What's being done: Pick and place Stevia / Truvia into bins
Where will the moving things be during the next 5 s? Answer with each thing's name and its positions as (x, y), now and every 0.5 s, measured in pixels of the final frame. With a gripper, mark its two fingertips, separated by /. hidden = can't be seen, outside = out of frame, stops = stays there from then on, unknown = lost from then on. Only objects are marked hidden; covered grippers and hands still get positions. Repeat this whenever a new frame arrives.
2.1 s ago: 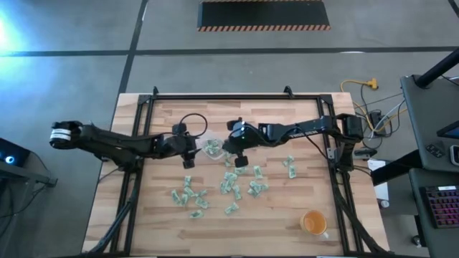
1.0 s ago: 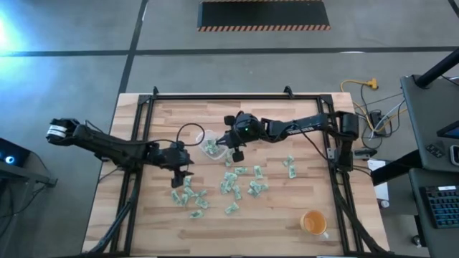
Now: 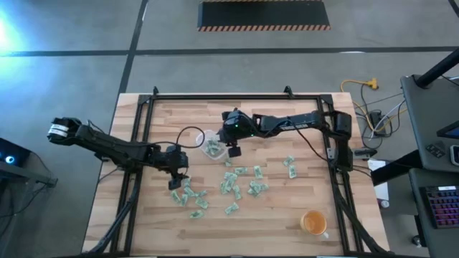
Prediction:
green sweetener packet: (187, 181) (187, 181) (187, 181) (188, 180) (188, 178) hidden (205, 145) (209, 143) stops
robot's left gripper: (188, 168)/(189, 177) (188, 175)/(188, 184) (189, 177)/(189, 183) (189, 180)/(189, 180) (197, 165)/(197, 166) (204, 149)/(204, 149) (206, 140)/(206, 140) (209, 138)/(209, 139) (211, 137)/(211, 142) (203, 134)/(204, 141) (199, 136)/(200, 143)
robot's right gripper: (218, 141)/(218, 135) (231, 147)/(230, 142) (233, 147)/(232, 144) (233, 147)/(232, 144) (243, 150)/(242, 148) (244, 156)/(244, 154) (244, 166)/(244, 164) (251, 160)/(251, 158) (267, 156)/(268, 154) (282, 164)/(283, 162) (287, 164)/(289, 162)

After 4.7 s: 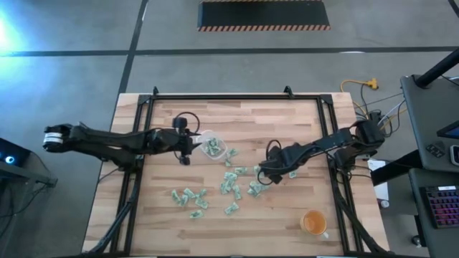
green sweetener packet: hidden hidden hidden hidden hidden hidden hidden (230, 158) (223, 149) (219, 145) (218, 143)
robot's left gripper: (200, 135)/(201, 142) (199, 137)/(200, 144) (200, 137)/(200, 144) (200, 137)/(200, 144) (200, 137)/(200, 144) (200, 137)/(200, 144) (199, 138)/(199, 145) (196, 145)/(197, 152) (194, 160)/(194, 167) (196, 170)/(196, 177) (196, 173)/(195, 180)
robot's right gripper: (284, 164)/(285, 163) (287, 162)/(288, 160) (280, 163)/(283, 159) (278, 164)/(283, 160) (275, 167)/(279, 163) (270, 166)/(270, 165) (254, 164)/(254, 164) (229, 158)/(229, 158) (224, 144)/(224, 143) (219, 142)/(219, 142) (219, 144)/(219, 141)

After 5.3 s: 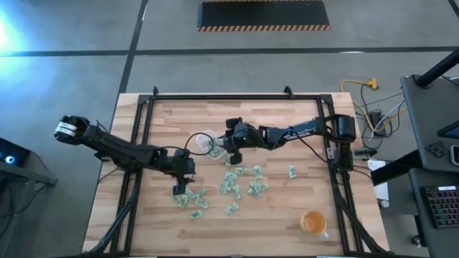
green sweetener packet: (200, 193) (200, 193) (200, 193) (200, 193) (200, 193) hidden hidden (212, 149) (214, 145) stops
robot's left gripper: (196, 175)/(195, 181) (203, 187)/(201, 194) (207, 190)/(206, 196) (204, 190)/(203, 194) (201, 188)/(201, 188) (204, 174)/(204, 174) (211, 152)/(211, 152) (210, 139)/(210, 139) (212, 137)/(212, 137) (212, 134)/(212, 138) (211, 136)/(211, 141)
robot's right gripper: (218, 144)/(218, 139) (230, 147)/(229, 141) (235, 147)/(234, 142) (236, 147)/(235, 143) (236, 147)/(235, 144) (236, 147)/(235, 144) (236, 147)/(236, 144) (238, 153)/(238, 150) (240, 164)/(240, 161) (248, 169)/(248, 166) (272, 165)/(274, 163)

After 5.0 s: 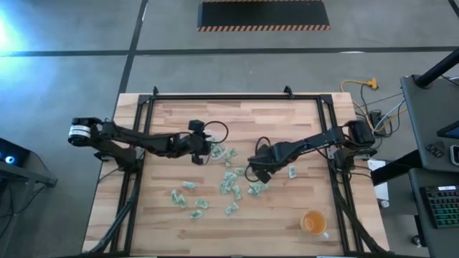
green sweetener packet: (292, 171) hidden hidden hidden hidden hidden hidden hidden (228, 150) (220, 145) (214, 141)
robot's left gripper: (211, 136)/(211, 141) (206, 136)/(207, 141) (206, 137)/(206, 142) (206, 138)/(206, 142) (206, 138)/(206, 143) (204, 138)/(204, 143) (198, 143)/(198, 148) (194, 160)/(194, 165) (193, 170)/(193, 175) (194, 175)/(195, 181) (194, 175)/(194, 180)
robot's right gripper: (272, 165)/(274, 163) (288, 165)/(291, 164) (289, 169)/(295, 166) (289, 172)/(295, 169) (286, 173)/(290, 172) (282, 172)/(282, 172) (256, 158)/(256, 158) (237, 154)/(237, 154) (227, 146)/(227, 146) (221, 142)/(221, 142) (213, 141)/(213, 141)

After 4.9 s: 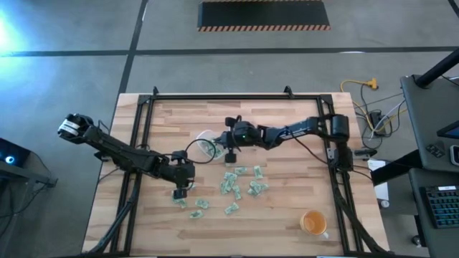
robot's left gripper: (194, 175)/(194, 180) (194, 176)/(194, 181) (192, 183)/(191, 189) (191, 185)/(190, 190) (193, 183)/(193, 188) (194, 184)/(194, 188) (194, 183)/(194, 184) (195, 181)/(195, 182) stops
robot's right gripper: (213, 141)/(213, 141) (212, 141)/(213, 138) (221, 146)/(220, 139) (237, 158)/(236, 153) (247, 158)/(246, 153) stops

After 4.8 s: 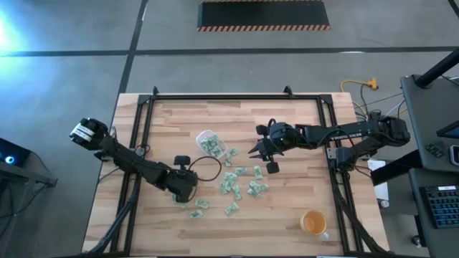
robot's left gripper: (195, 178)/(195, 180) (195, 178)/(195, 179) (195, 179)/(195, 179) (198, 175)/(198, 175) (196, 172)/(197, 181) (196, 174)/(197, 184) (198, 178)/(198, 179) (211, 147)/(211, 147) (212, 135)/(212, 137) (208, 135)/(208, 142) (208, 138)/(208, 145)
robot's right gripper: (249, 157)/(248, 154) (249, 157)/(248, 154) (249, 157)/(248, 154) (249, 157)/(248, 154) (249, 157)/(248, 154) (249, 157)/(248, 154) (249, 157)/(248, 154) (245, 157)/(245, 153) (243, 160)/(243, 157) (240, 165)/(240, 162) (235, 156)/(235, 151)

